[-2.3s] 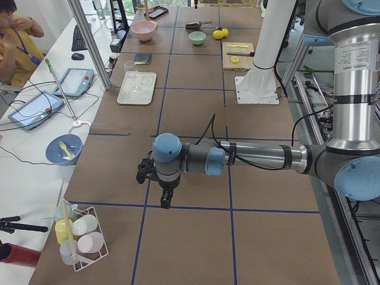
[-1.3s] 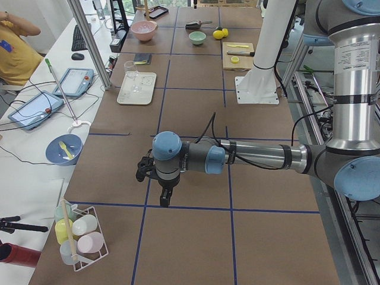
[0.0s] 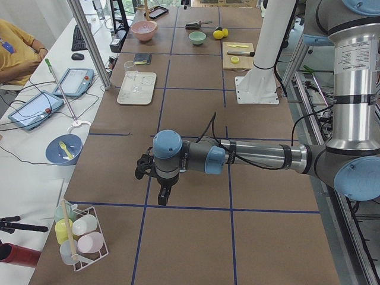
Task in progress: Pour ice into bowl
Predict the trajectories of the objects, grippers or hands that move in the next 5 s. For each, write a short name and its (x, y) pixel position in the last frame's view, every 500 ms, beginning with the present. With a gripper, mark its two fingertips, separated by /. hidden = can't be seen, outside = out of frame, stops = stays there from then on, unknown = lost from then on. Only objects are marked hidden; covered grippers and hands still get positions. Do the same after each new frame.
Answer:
green bowl: (197, 38) (197, 38) (197, 38) (197, 38) (195, 41) (192, 44) (189, 47) (190, 61) (191, 78) (187, 99) (187, 102)
robot's right gripper: (184, 10)/(182, 6) (187, 22)/(185, 18) (194, 31)/(191, 27) (197, 35)/(194, 31) (195, 35)/(195, 34) (192, 35)/(192, 35) (187, 42)/(187, 42) (186, 57)/(186, 56) (191, 72)/(191, 72) (188, 92)/(188, 92) (188, 98)/(188, 97)

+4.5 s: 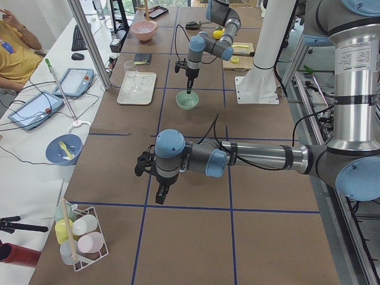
robot's left gripper: (162, 200)/(169, 180) (162, 200)/(169, 180) (162, 201)/(169, 181) (160, 199)/(168, 180) (156, 196)/(166, 177) (147, 186)/(158, 169) (134, 163)/(150, 150) (142, 148)/(155, 134) (167, 152)/(174, 137) (182, 163)/(186, 148) (189, 167)/(191, 152)
robot's right gripper: (188, 92)/(188, 92) (188, 98)/(188, 97) (185, 98)/(185, 93) (168, 74)/(169, 67) (162, 38)/(161, 32) (170, 17)/(168, 11) (184, 8)/(181, 4) (185, 7)/(183, 2) stops

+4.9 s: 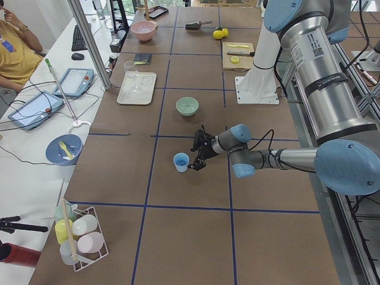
light blue cup: (181, 162) (181, 162) (181, 162) (181, 162) (180, 162) (179, 162) (178, 162) (178, 162) (177, 160) (175, 149) (173, 129)
robot's left gripper: (188, 167)/(191, 151) (190, 171)/(193, 157) (187, 172)/(190, 157) (185, 174)/(188, 160) (184, 173)/(186, 159) (177, 172)/(180, 158) (176, 172)/(180, 158) (176, 173)/(180, 159) (175, 169)/(178, 158) (172, 157)/(177, 148) (167, 135)/(175, 128)

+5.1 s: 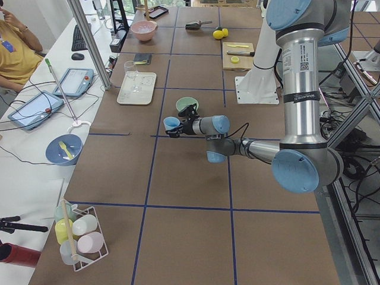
light blue cup: (172, 125) (167, 118) (162, 111) (162, 105) (166, 102) (170, 103) (172, 102) (173, 101) stops
robot's left gripper: (167, 133)/(174, 126) (163, 123)/(172, 119) (155, 114)/(163, 112) (156, 105)/(163, 108) (160, 99)/(165, 105) (166, 98)/(170, 106) (168, 96)/(172, 106) (169, 94)/(172, 105) stops

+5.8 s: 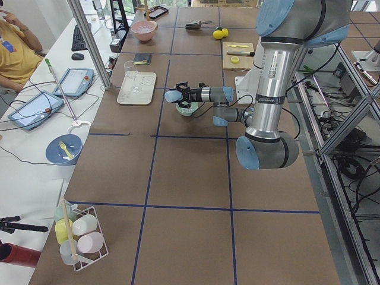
light blue cup: (173, 96) (174, 93) (175, 94) (173, 104) (171, 114) (171, 130) (171, 147) (172, 160) (174, 160) (176, 160) (178, 161)
robot's left gripper: (170, 90)/(172, 101) (170, 89)/(173, 98) (171, 89)/(177, 88) (171, 93)/(176, 87) (167, 116)/(171, 109) (166, 146)/(170, 137) (169, 165)/(171, 154) (169, 169)/(171, 158) (171, 169)/(173, 159) (174, 169)/(176, 158) (176, 170)/(179, 156)

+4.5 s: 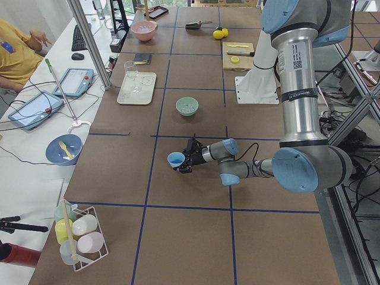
robot's left gripper: (174, 169)/(177, 158) (176, 170)/(179, 156) (176, 161)/(180, 148) (176, 158)/(181, 146) (166, 159)/(174, 148) (151, 168)/(163, 157) (146, 191)/(156, 175) (158, 205)/(164, 184) (165, 204)/(170, 183) stops
robot's right gripper: (193, 3)/outside (193, 3)/outside (193, 3)/outside (192, 3)/outside (192, 3)/outside (190, 1)/outside (189, 2)/outside (187, 8)/(183, 7) (187, 33)/(184, 30) (186, 62)/(185, 56) (181, 90)/(182, 81)

